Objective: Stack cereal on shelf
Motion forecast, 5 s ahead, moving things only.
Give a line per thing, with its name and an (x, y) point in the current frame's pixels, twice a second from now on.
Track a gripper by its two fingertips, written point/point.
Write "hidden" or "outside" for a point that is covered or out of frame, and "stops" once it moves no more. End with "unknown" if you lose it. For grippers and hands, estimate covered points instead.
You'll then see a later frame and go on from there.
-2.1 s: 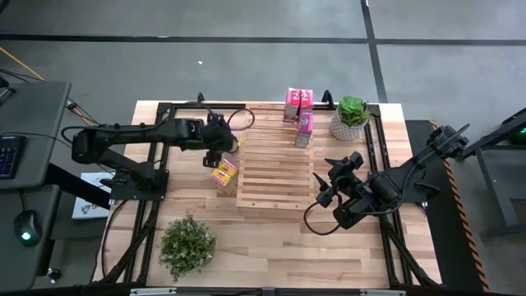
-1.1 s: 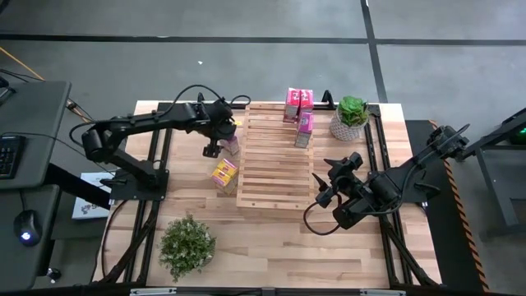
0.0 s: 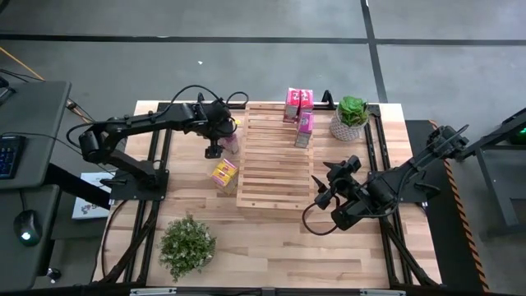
purple cereal box: (230, 142) (230, 142) (231, 142) (231, 142) (230, 142) (230, 141) (229, 140) (232, 140) (247, 146) (261, 152) (272, 154)
robot's left gripper: (224, 130)/(224, 147) (225, 129)/(225, 147) (229, 125)/(230, 143) (228, 124)/(226, 142) (225, 123)/(223, 141) (227, 126)/(223, 143) (226, 130)/(223, 146) (224, 133)/(222, 141) (213, 108)/(214, 116) (239, 137)/(240, 148) (266, 145)/(265, 155)

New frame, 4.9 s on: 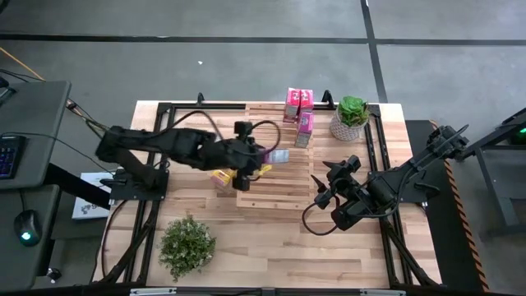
purple cereal box: (272, 156) (270, 150) (270, 147) (271, 147) (270, 143) (269, 140) stops
robot's left gripper: (265, 146)/(264, 157) (268, 143)/(266, 153) (268, 142)/(267, 152) (269, 140)/(267, 152) (268, 131)/(265, 146) (268, 130)/(267, 144) (268, 130)/(266, 144) (268, 126)/(265, 144) (266, 119)/(264, 142) (265, 120)/(262, 144) (249, 121)/(253, 147)

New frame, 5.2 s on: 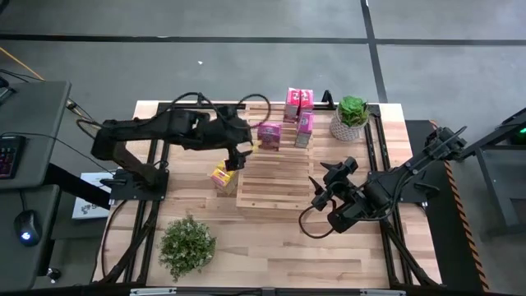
purple cereal box: (269, 136) (269, 136) (269, 136) (269, 135) (270, 133) (269, 134) (269, 136) (274, 130) (271, 127) (278, 132) (284, 127)
robot's left gripper: (245, 122)/(250, 148) (248, 121)/(253, 144) (263, 122)/(265, 142) (267, 125)/(268, 145) (266, 127)/(267, 141) (268, 128)/(269, 139) (275, 126)/(275, 138) (276, 119)/(279, 130) (270, 119)/(275, 125) (276, 123)/(282, 129) (279, 119)/(286, 125)

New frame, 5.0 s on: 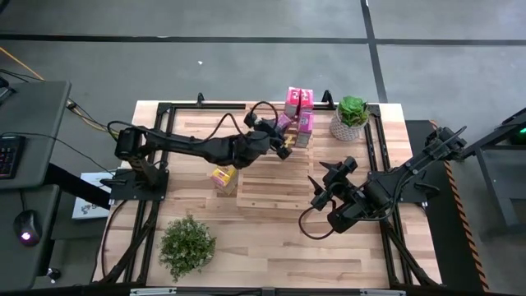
robot's left gripper: (279, 119)/(286, 125) (281, 118)/(289, 126) (281, 118)/(290, 129) (281, 118)/(290, 129) (273, 115)/(282, 128) (257, 127)/(261, 133) (263, 124)/(263, 124) (266, 129)/(266, 129) (269, 134)/(269, 134) (271, 136)/(271, 136) (264, 123)/(264, 123)

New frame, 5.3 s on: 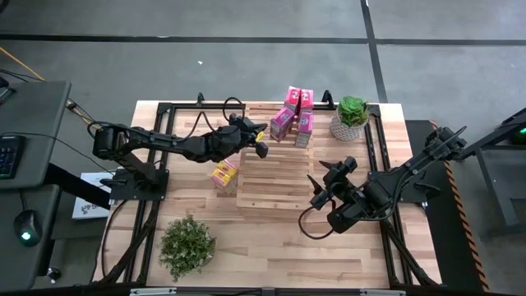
robot's left gripper: (266, 124)/(266, 124) (271, 128)/(271, 128) (273, 131)/(273, 131) (276, 137)/(276, 137) (274, 126)/(274, 126) (233, 134)/(233, 134) (222, 160)/(224, 170) (224, 180)/(220, 195) (226, 176)/(222, 189) (223, 174)/(219, 187) (220, 177)/(218, 191)

